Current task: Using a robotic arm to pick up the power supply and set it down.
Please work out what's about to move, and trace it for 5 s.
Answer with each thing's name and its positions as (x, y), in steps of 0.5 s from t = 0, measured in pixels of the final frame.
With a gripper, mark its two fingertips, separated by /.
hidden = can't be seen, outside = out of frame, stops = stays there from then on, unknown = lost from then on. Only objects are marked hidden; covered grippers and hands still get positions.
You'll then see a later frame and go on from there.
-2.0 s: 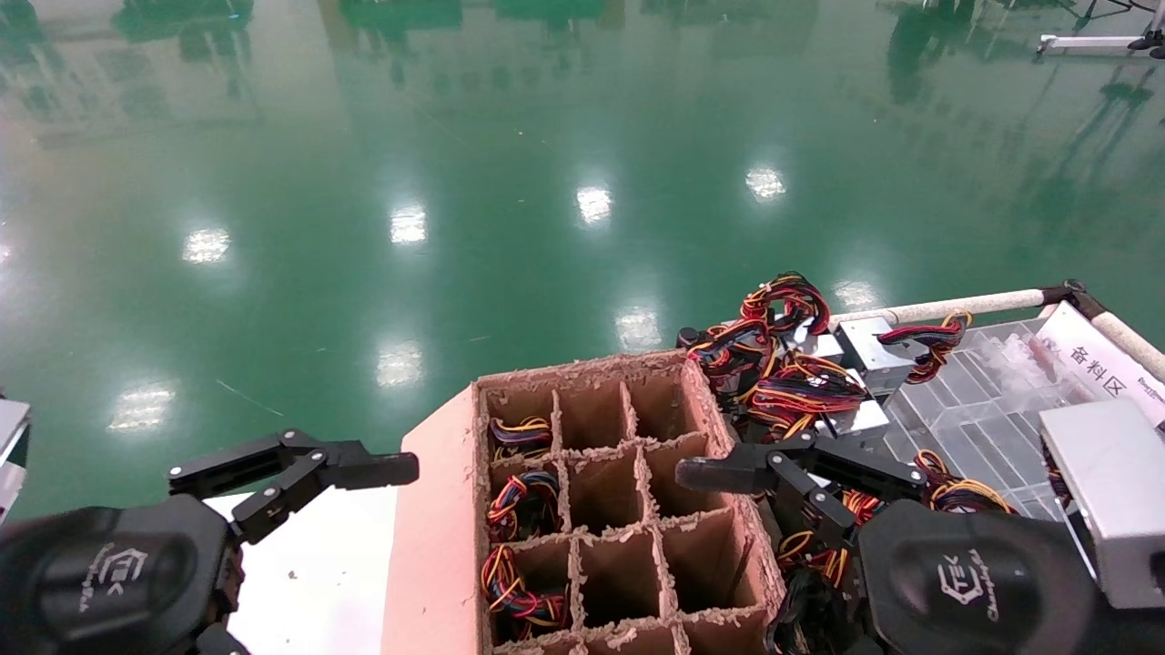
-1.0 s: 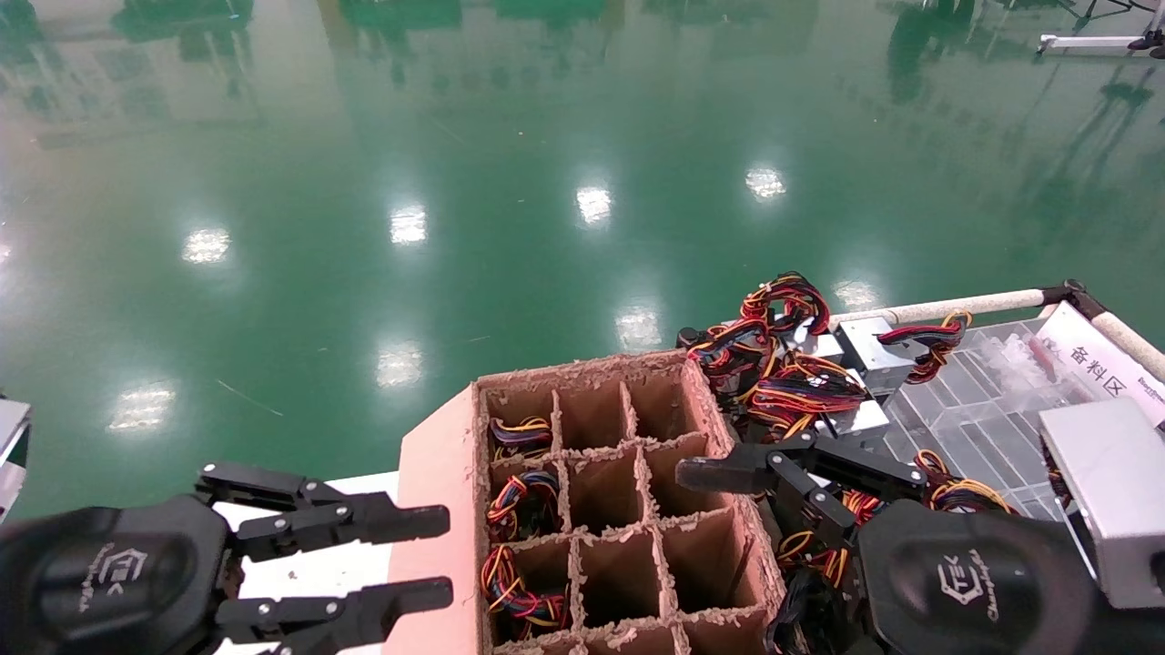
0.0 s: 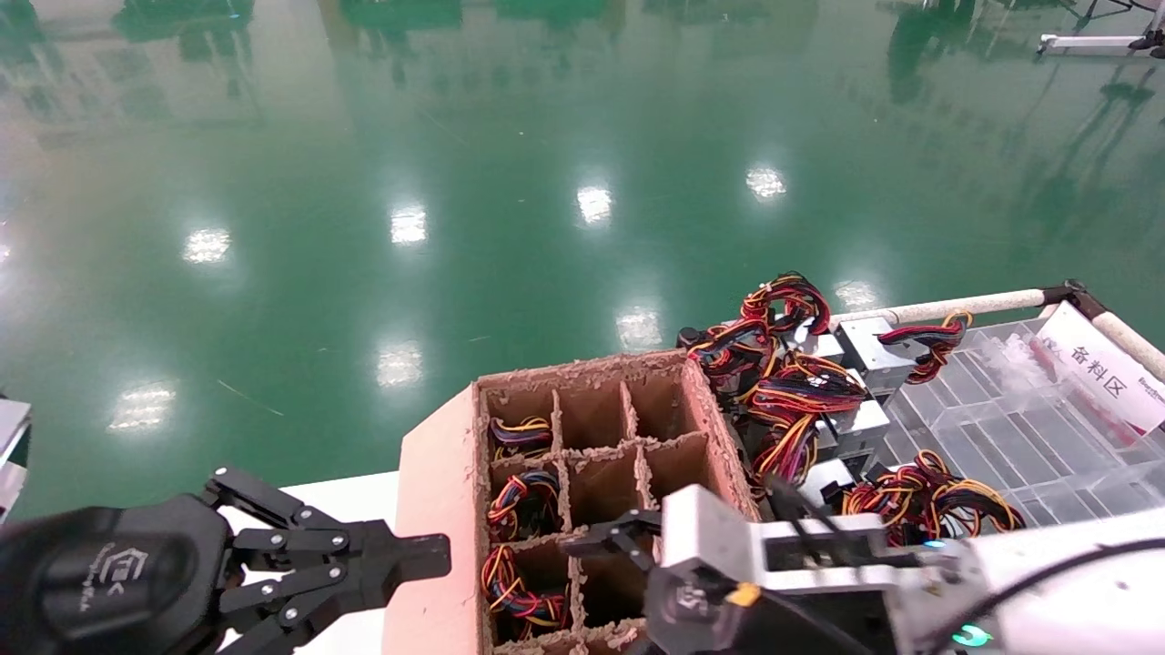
grey power supply with cable bundle: (531, 610) (531, 610) (531, 610) (531, 610) (555, 549) (593, 449) (632, 349) (763, 351) (895, 354) (963, 335) (935, 335)
robot's left gripper: (447, 554)/(447, 543) (447, 554)/(447, 543) (446, 572)/(445, 527) (434, 617)/(433, 493) outside/(417, 470) outside/(412, 464) stops
robot's right gripper: outside/(575, 571) outside/(534, 571) (520, 649)/(530, 574) (527, 626)/(531, 594) (531, 598)/(533, 589) (533, 479)/(534, 473) (655, 269)/(657, 263) (946, 130)/(949, 123) (1069, 217)/(1073, 211) (1033, 235)/(1036, 231) (982, 242)/(985, 238)

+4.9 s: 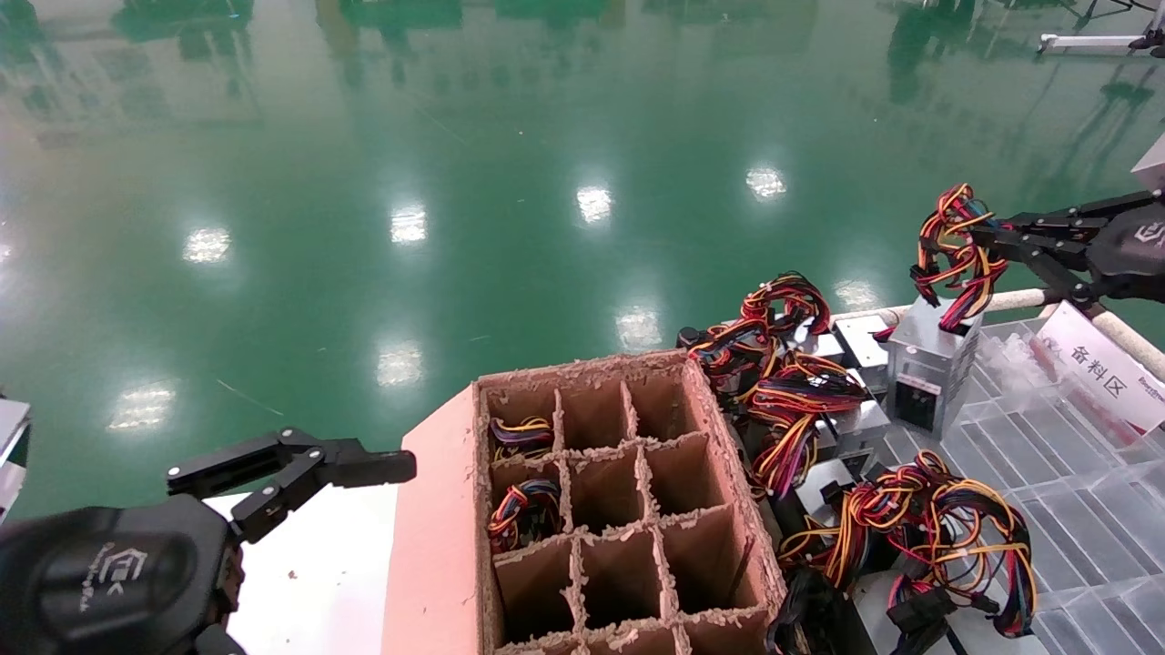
grey power supply with cable bundle: (939, 329) (916, 357) (923, 384) (927, 387) (924, 364) (929, 375) (934, 386) (939, 398) (943, 408) (949, 417) (966, 427)
robot's right gripper: (991, 236)/(995, 233) (956, 274)/(959, 270) (961, 316)/(964, 313) (973, 315)/(977, 312) (972, 284)/(975, 282) (996, 291)/(1000, 289) (1023, 308)/(1026, 308) (1032, 343)/(1036, 343) (1039, 388)/(1043, 387) (1032, 417)/(1036, 414) (1083, 435)/(1087, 432)

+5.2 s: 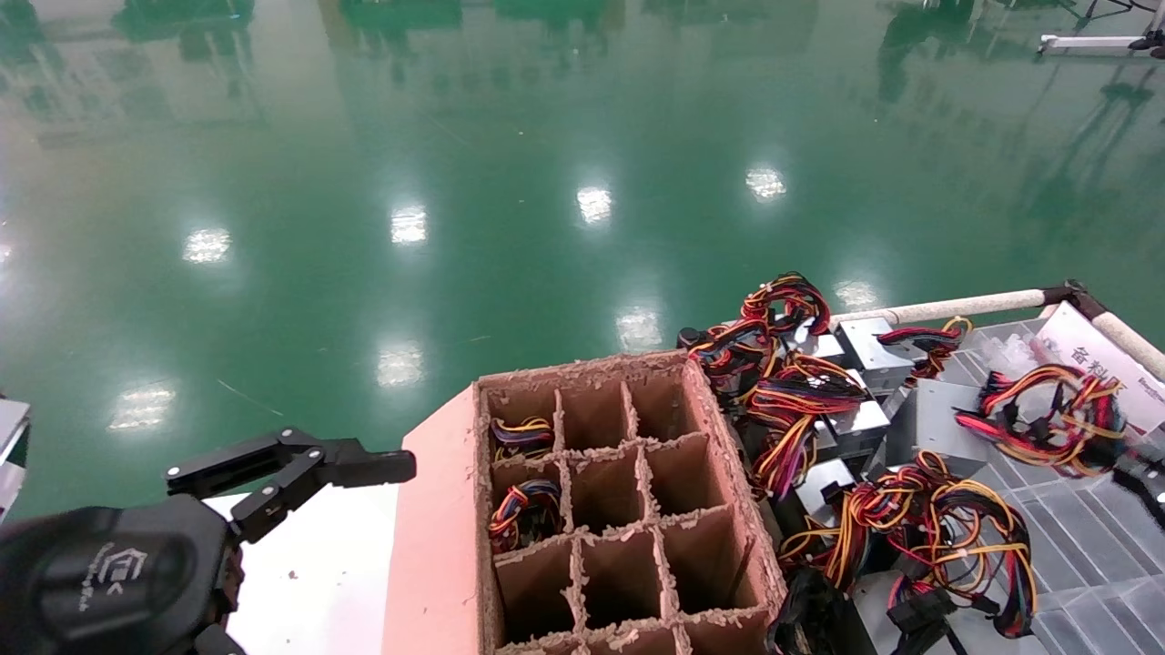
grey power supply with cable bundle: (972, 431) (982, 439) (985, 433) (988, 435) (996, 455) (984, 446) (968, 426) (968, 414) (965, 399) (935, 390) (933, 382)
robot's right gripper: (1092, 446)/(1095, 444) (1099, 476)/(1103, 474) (1119, 483)/(1122, 480) (1112, 484)/(1115, 480) (1137, 502)/(1139, 498) (1109, 482)/(1111, 478) (1066, 424)/(1068, 420) (1094, 379)/(1097, 375) (1067, 353)/(1070, 349) (1012, 341)/(1015, 337) (999, 317)/(1001, 313)

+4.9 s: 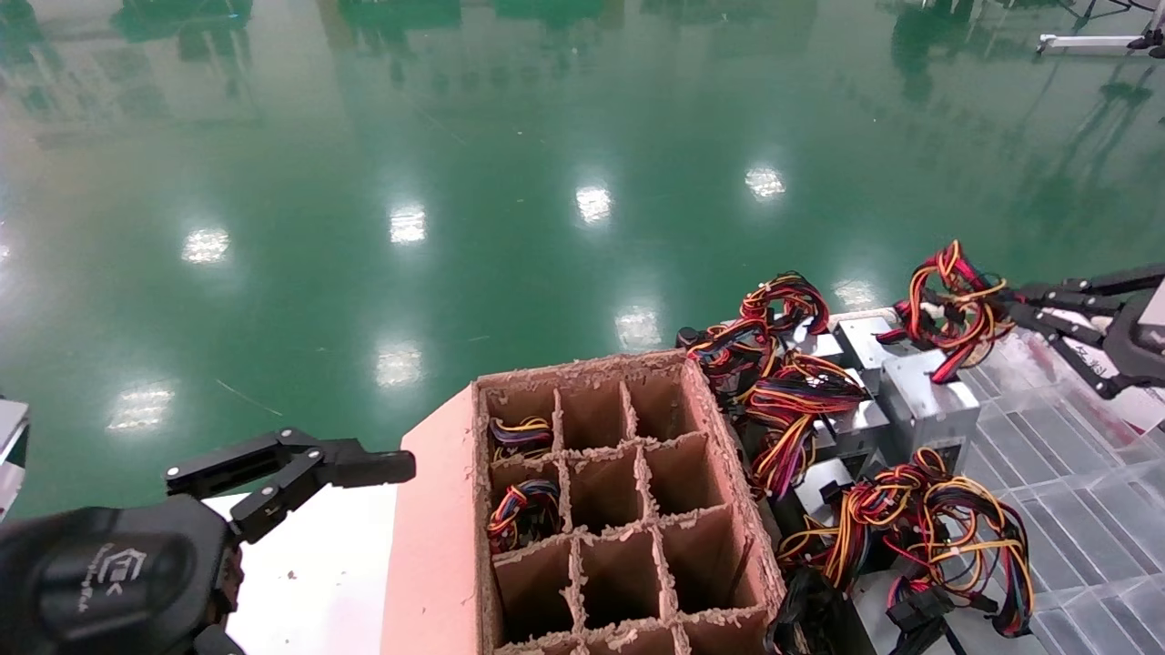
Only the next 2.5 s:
grey power supply with cable bundle: (932, 377) (937, 404) (945, 421) (909, 440) stops
robot's right gripper: (999, 316)/(1001, 312) (1016, 344)/(1018, 340) (1046, 377)/(1049, 374) (1042, 380)/(1054, 365) (1036, 395)/(1069, 353) (1036, 408)/(1085, 345)

